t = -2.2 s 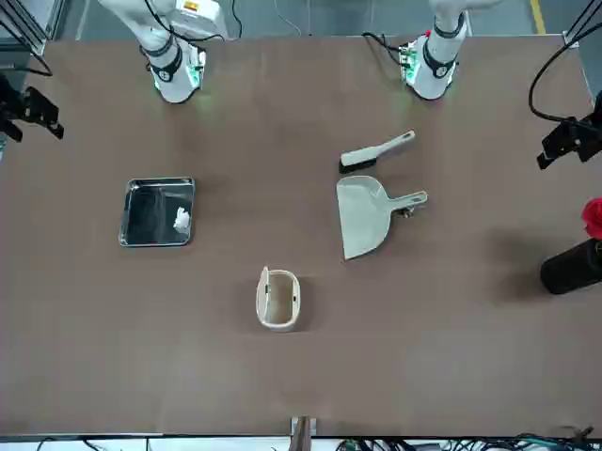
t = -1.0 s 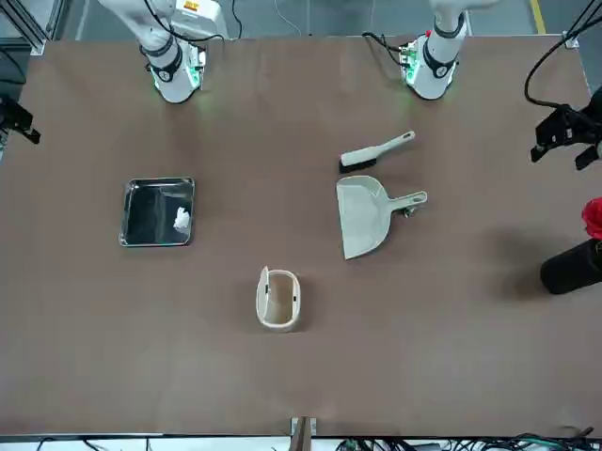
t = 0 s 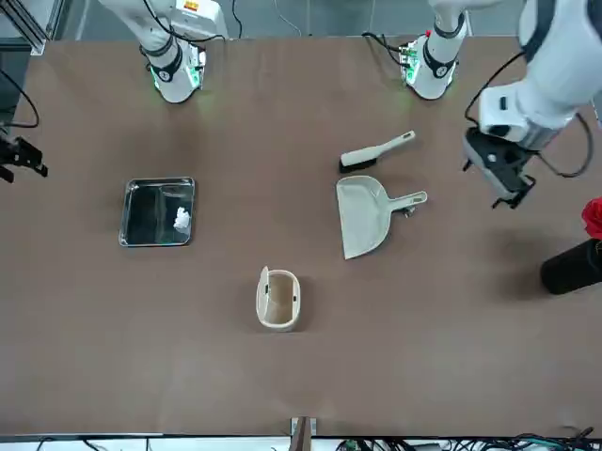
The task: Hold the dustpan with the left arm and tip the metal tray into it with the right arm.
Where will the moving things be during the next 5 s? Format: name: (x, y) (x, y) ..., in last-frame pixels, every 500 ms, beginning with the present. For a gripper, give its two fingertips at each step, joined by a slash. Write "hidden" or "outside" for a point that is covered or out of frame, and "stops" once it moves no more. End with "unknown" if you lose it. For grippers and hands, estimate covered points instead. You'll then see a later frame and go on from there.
metal tray: (158, 212) (158, 212) (158, 212) (158, 212) (158, 212) (158, 212) (159, 214) (160, 217) (159, 220) (156, 222) (178, 215)
pale green dustpan: (369, 213) (369, 213) (369, 213) (369, 213) (369, 213) (369, 213) (368, 214) (367, 216) (353, 212) (323, 201) (299, 208)
crumpled white paper: (182, 220) (182, 220) (182, 220) (182, 220) (182, 220) (182, 220) (183, 222) (185, 225) (186, 230) (185, 233) (208, 230)
left gripper: (46, 175)/(11, 180) (77, 191)/(48, 195) (106, 205)/(81, 208) (122, 210)/(99, 216) (131, 212)/(116, 218) (132, 215)/(125, 219) (130, 216)/(127, 220) (130, 217)/(127, 221) (128, 220)/(126, 224) (122, 222)/(119, 225) (143, 211)/(140, 215)
right gripper: (465, 169)/(494, 207) (443, 186)/(463, 209) (423, 199)/(435, 212) (408, 200)/(416, 214) (404, 201)/(409, 214) (404, 202)/(408, 214) (405, 204)/(408, 216) (406, 206)/(410, 220) (392, 200)/(396, 213) (363, 190)/(366, 202) (339, 196)/(343, 209)

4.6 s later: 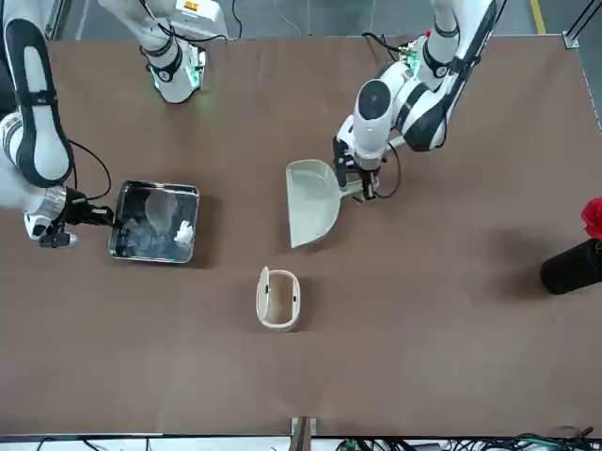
metal tray: (155, 222) (183, 213) (211, 199) (232, 183) (242, 180) (248, 186) (247, 187) (246, 192) (248, 201) (246, 205) (234, 214)
pale green dustpan: (316, 199) (295, 210) (285, 214) (285, 214) (286, 215) (287, 216) (288, 217) (289, 217) (289, 218) (291, 218) (293, 214)
crumpled white paper: (184, 234) (214, 229) (242, 220) (260, 210) (269, 206) (274, 206) (272, 196) (277, 196) (290, 207) (299, 213) (301, 209)
left gripper: (120, 222)/(118, 225) (149, 208)/(145, 212) (182, 186)/(178, 190) (215, 158)/(209, 164) (230, 149)/(224, 154) (234, 152)/(229, 155) (232, 148)/(227, 149) (230, 149)/(225, 150) (232, 157)/(226, 159) (229, 164)/(224, 166) (219, 186)/(214, 188)
right gripper: (357, 188)/(360, 200) (334, 198)/(338, 212) (324, 203)/(328, 217) (324, 203)/(327, 217) (324, 203)/(328, 217) (324, 203)/(328, 217) (325, 203)/(328, 217) (326, 203)/(329, 217) (327, 203)/(330, 217) (329, 202)/(333, 216) (332, 198)/(335, 212)

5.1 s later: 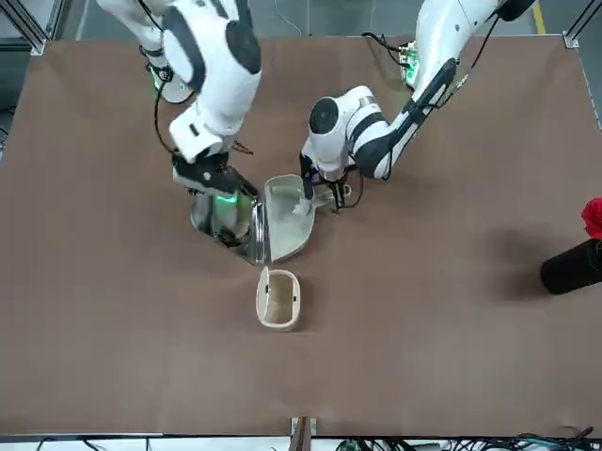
metal tray: (231, 216) (191, 224) (163, 224) (135, 224) (126, 223) (133, 216) (142, 218) (146, 220) (148, 220) stops
pale green dustpan: (293, 213) (293, 205) (313, 222) (333, 239) (350, 262) (354, 276) (349, 282) (341, 290) (336, 293) (332, 298) (327, 303)
crumpled white paper: (302, 208) (302, 199) (322, 212) (342, 225) (357, 245) (359, 256) (344, 254) (324, 262) (315, 269) (312, 277) (309, 284)
left gripper: (217, 191)/(212, 194) (162, 198)/(156, 204) (127, 203)/(123, 209) (93, 209)/(90, 213) (90, 214)/(87, 219) (99, 212)/(96, 217) (111, 218)/(108, 222) (116, 220)/(113, 224) (117, 220)/(113, 224) (111, 222)/(100, 227) (106, 224)/(86, 230)
right gripper: (332, 197)/(336, 211) (336, 190)/(340, 204) (361, 197)/(362, 210) (386, 204)/(385, 217) (401, 223)/(400, 234) (405, 231)/(404, 244) (400, 233)/(399, 247) (387, 242)/(388, 257) (378, 245)/(381, 260) (372, 249)/(377, 265) (367, 252)/(372, 271)

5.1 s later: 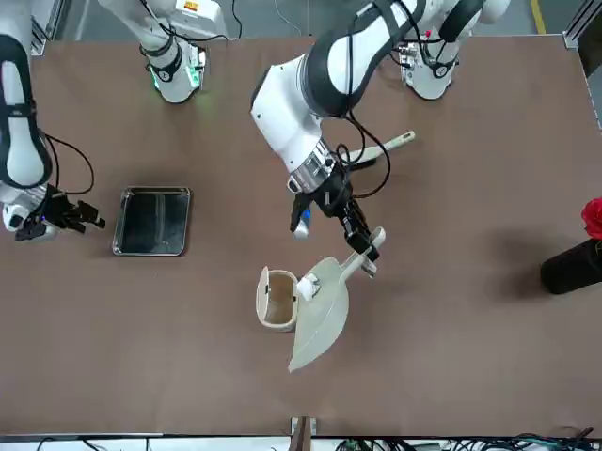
pale green dustpan: (326, 304) (306, 297) (303, 289) (308, 281) (324, 265) (325, 272) (352, 229) (362, 218) (372, 211) (370, 215) (369, 219)
crumpled white paper: (309, 286) (291, 282) (280, 296) (274, 311) stops
left gripper: (104, 225)/(84, 230) (87, 217)/(62, 220) (64, 197)/(30, 196) (41, 175)/(2, 171) (25, 156)/(0, 152) (47, 172)/(4, 169) (64, 177)/(22, 176) (67, 177)/(26, 176) (67, 178)/(26, 177) stops
right gripper: (366, 253)/(372, 272) (343, 246)/(349, 264) (341, 236)/(347, 256) (350, 227)/(355, 247) (376, 218)/(378, 235) (385, 237)/(383, 256) (410, 210)/(407, 226) (414, 208)/(411, 224) (418, 207)/(416, 222) (414, 208)/(412, 222) (411, 209)/(409, 222)

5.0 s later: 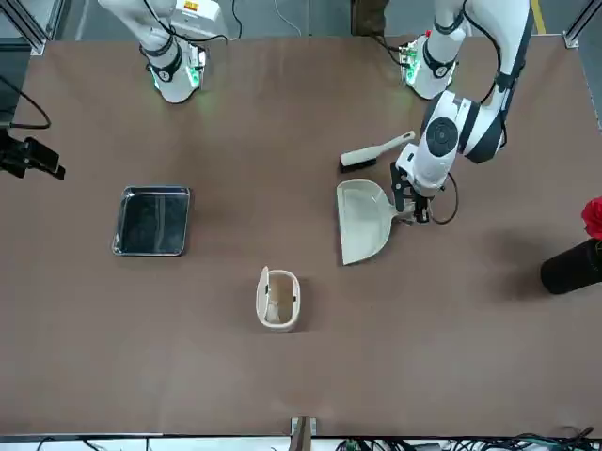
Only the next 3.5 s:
right gripper: (411, 209)/(409, 222) (412, 207)/(411, 221) (419, 202)/(425, 217) (431, 194)/(448, 211) (443, 187)/(471, 204) (468, 169)/(504, 181) (498, 148)/(539, 154) (515, 136)/(561, 138)

